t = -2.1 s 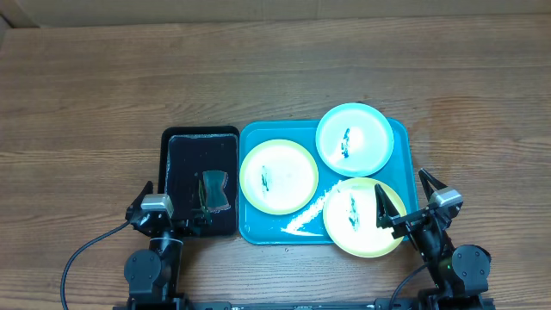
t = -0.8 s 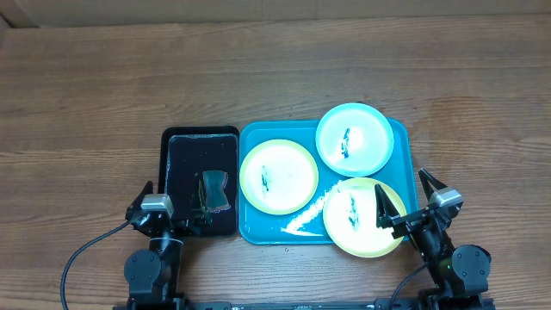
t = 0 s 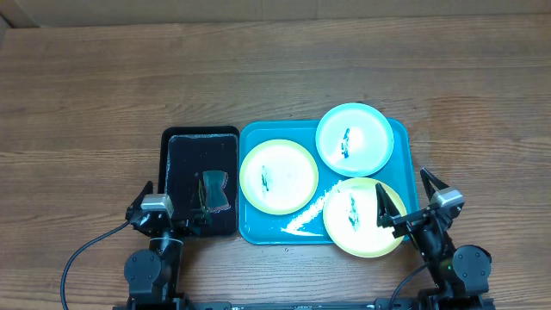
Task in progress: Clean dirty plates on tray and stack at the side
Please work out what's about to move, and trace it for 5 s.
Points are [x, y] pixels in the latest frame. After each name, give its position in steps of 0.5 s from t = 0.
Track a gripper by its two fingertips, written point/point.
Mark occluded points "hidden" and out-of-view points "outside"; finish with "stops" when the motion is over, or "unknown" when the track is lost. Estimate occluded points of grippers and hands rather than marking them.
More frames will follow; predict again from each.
robot's left gripper: [152, 184]/[197, 181] [152, 184]/[197, 181] [152, 184]/[197, 181] [152, 184]/[197, 181] [152, 184]/[197, 181] [152, 184]/[197, 181] [152, 184]/[197, 181] [159, 187]/[201, 183] [155, 172]/[198, 162] [176, 173]/[215, 159] [196, 173]/[224, 162]
robot's right gripper: [379, 184]/[421, 171] [372, 190]/[411, 171] [367, 201]/[398, 181] [354, 166]/[384, 160] [314, 179]/[345, 180] [296, 199]/[327, 193] [297, 199]/[328, 193] [295, 195]/[325, 188] [292, 190]/[322, 182] [300, 183]/[334, 177] [301, 180]/[329, 177]

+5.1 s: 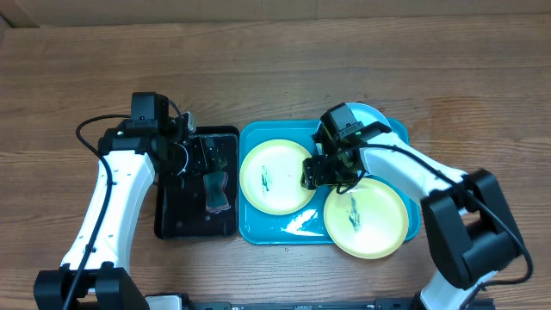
robot's left gripper: [197, 172]/[224, 161] [198, 169]/[223, 160] [194, 173]/[228, 160] [203, 171]/[216, 166] [206, 187]/[222, 182] [212, 193]/[224, 189] [204, 183]/[221, 178] [207, 193]/[220, 190] [211, 193]/[218, 191] [213, 193]/[214, 193] [213, 192]/[213, 192]
robot's right gripper: [303, 184]/[328, 182] [306, 176]/[318, 177] [312, 180]/[315, 180] stops

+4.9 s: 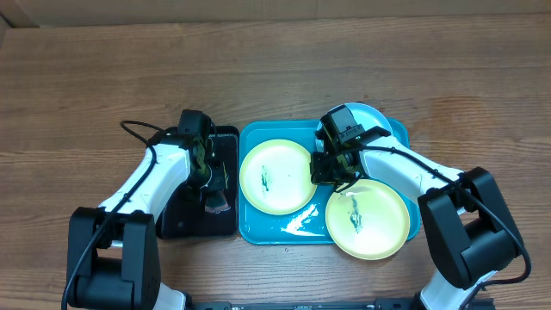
green and pink sponge: [215, 192] [212, 178] hidden hidden hidden hidden hidden [238, 167] [253, 173] [271, 179] [289, 183]
robot's left gripper: [213, 193]/[213, 193] [202, 169]/[202, 169] [201, 153]/[202, 153] [193, 151]/[193, 151] [191, 150]/[192, 150] [191, 150]/[192, 150] [194, 170]/[194, 170] [225, 170]/[225, 170] [264, 180]/[264, 180] [260, 178]/[261, 178] [292, 182]/[292, 182]

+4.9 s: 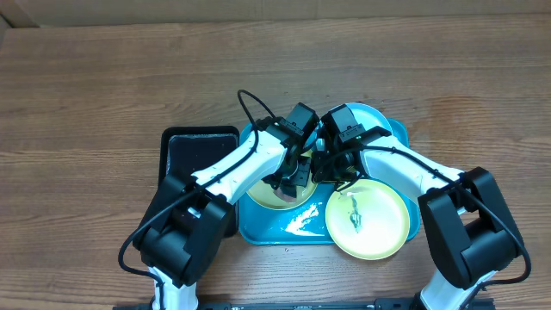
green and pink sponge: [290, 184] [280, 179] [264, 169] [268, 165] [291, 171] [290, 162] [274, 162] [264, 174] [255, 179] [239, 178] [223, 177]
robot's left gripper: [291, 182]/[291, 182] [275, 172]/[275, 172] [247, 162]/[247, 162] [261, 155]/[261, 155] [292, 170]/[293, 170] [291, 154]/[291, 154] [260, 157]/[260, 157] [253, 170]/[254, 170] [269, 181]/[270, 181] [239, 162]/[239, 162] [219, 165]/[219, 165]
robot's right gripper: [314, 177]/[316, 177] [313, 177]/[315, 177] [313, 177]/[315, 177] [314, 179]/[316, 179] [314, 178]/[316, 179] [315, 179]/[316, 179] [312, 179]/[313, 179] [312, 179]/[313, 179] [315, 179]/[316, 179] [315, 180]/[315, 180] [321, 166]/[322, 166]

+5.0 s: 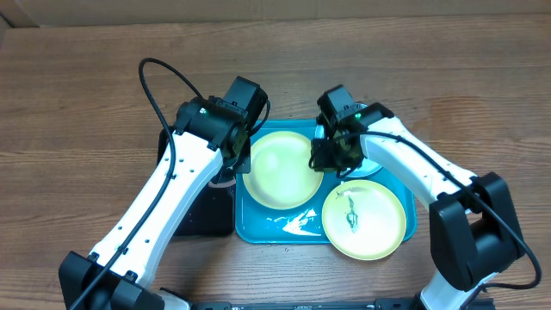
yellow-green plate: [282, 170] [310, 182] [281, 185] [285, 168] [299, 147] [312, 136] [323, 131] [321, 134] [310, 138] [304, 142] [305, 146]
green and pink sponge: [223, 177] [222, 177] [214, 180] [208, 177] [204, 172] [206, 175] [209, 178] [208, 175] [208, 174] [202, 172] [192, 169]
robot's left gripper: [219, 165]/[219, 165] [218, 164]/[218, 164] [210, 168]/[210, 168] [195, 164]/[195, 164] [197, 160]/[197, 160] [201, 163]/[201, 163] [204, 168]/[204, 168] [203, 163]/[203, 163] [201, 162]/[202, 162] [195, 161]/[195, 161] [183, 158]/[183, 158]
robot's right gripper: [321, 166]/[322, 166] [351, 174]/[351, 174] [320, 187]/[320, 187] [301, 146]/[301, 146] [337, 142]/[337, 142] [363, 120]/[364, 120] [362, 123]/[362, 123] [357, 126]/[357, 126] [347, 127]/[347, 127] [318, 135]/[318, 135] [323, 132]/[323, 132]

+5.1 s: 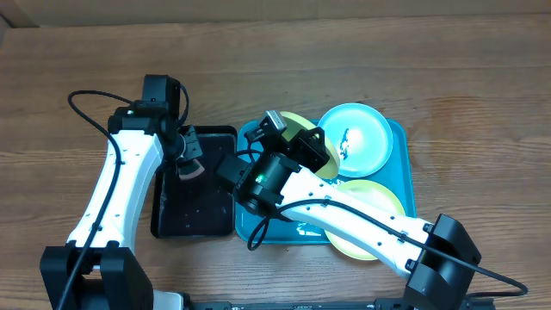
yellow-green plate: [306, 146] [303, 146] [312, 150] [324, 140] [348, 122] [325, 136] [304, 140] [385, 96] [495, 105] [487, 141] [480, 149]
robot's right gripper: [324, 132]/[324, 132] [325, 133]/[325, 132] [343, 144]/[343, 144] [354, 134]/[354, 134] [345, 124]/[345, 124] [356, 119]/[356, 119] [337, 134]/[337, 134] [435, 107]/[435, 107] [536, 143]/[536, 143] [507, 176]/[507, 176] [497, 175]/[506, 189]

